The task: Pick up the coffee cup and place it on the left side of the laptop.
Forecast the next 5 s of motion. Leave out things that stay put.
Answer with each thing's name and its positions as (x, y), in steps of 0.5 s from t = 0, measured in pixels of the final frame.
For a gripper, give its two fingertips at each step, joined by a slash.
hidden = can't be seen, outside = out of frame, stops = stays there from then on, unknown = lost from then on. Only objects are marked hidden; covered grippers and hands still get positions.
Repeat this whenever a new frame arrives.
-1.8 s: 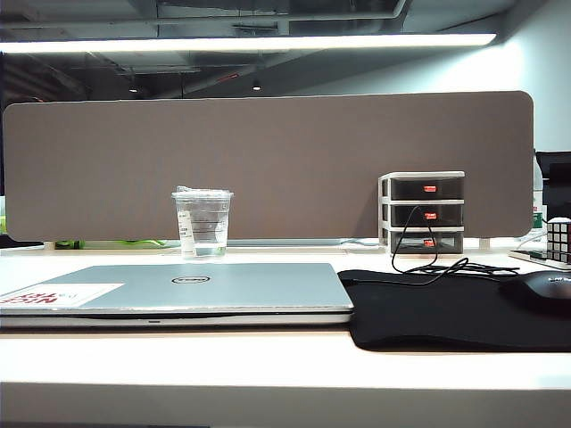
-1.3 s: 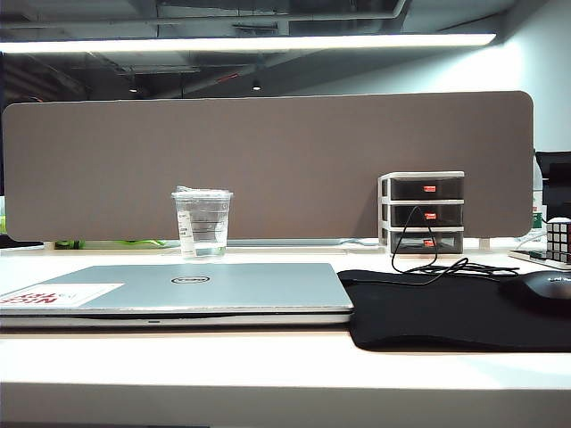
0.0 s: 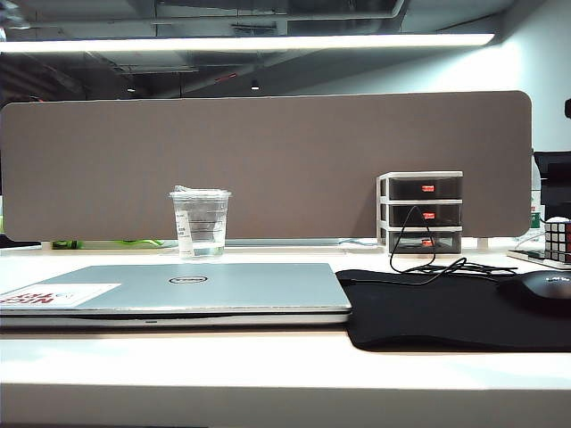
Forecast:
clear plastic lidded coffee cup: (202, 223) (202, 223) (202, 223) (202, 223) (202, 223) (202, 223) (202, 223) (200, 223) (197, 222) (189, 221) (166, 207)
robot's left gripper: (2, 16)/(15, 6) (28, 95)/(82, 83) (54, 117)/(104, 121) (113, 168)/(151, 169) (155, 209)/(185, 208) (178, 224)/(204, 222) (200, 233)/(225, 234) (198, 230)/(224, 231) (192, 220)/(221, 220) (192, 221)/(218, 218) (168, 202)/(191, 198)
robot's right gripper: (569, 109)/(569, 109) (569, 109)/(569, 109) (569, 109)/(569, 109) (569, 108)/(569, 108) (569, 117)/(569, 117) outside stops

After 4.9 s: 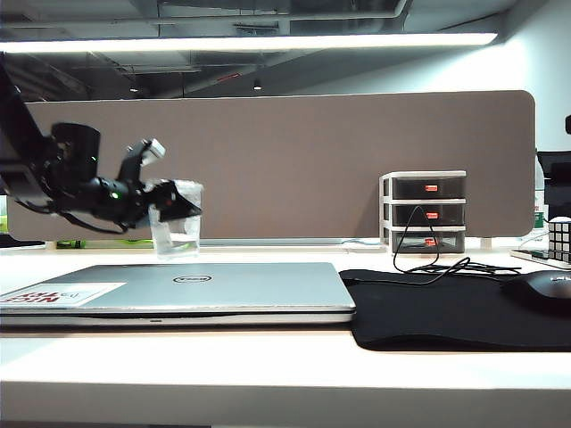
clear plastic lidded coffee cup: (175, 218) (126, 193) (63, 192) (14, 209) (8, 229) (7, 239) stops
robot's left gripper: (176, 216)/(201, 211) (137, 186)/(160, 182) (63, 185)/(91, 182) (2, 201)/(34, 198) outside/(18, 218) outside/(15, 229) outside/(21, 230) outside outside outside outside

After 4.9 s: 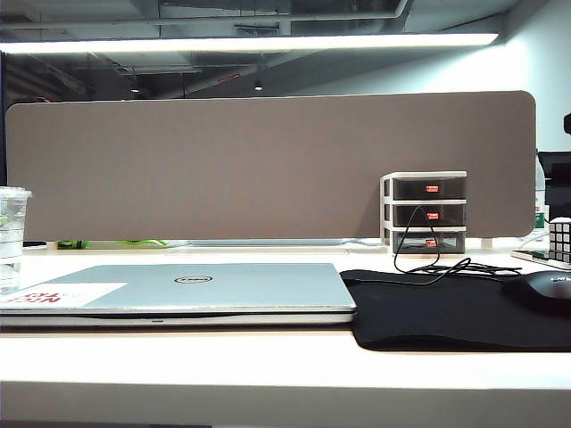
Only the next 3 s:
robot's right gripper: (569, 124)/(569, 124) outside outside outside outside stops

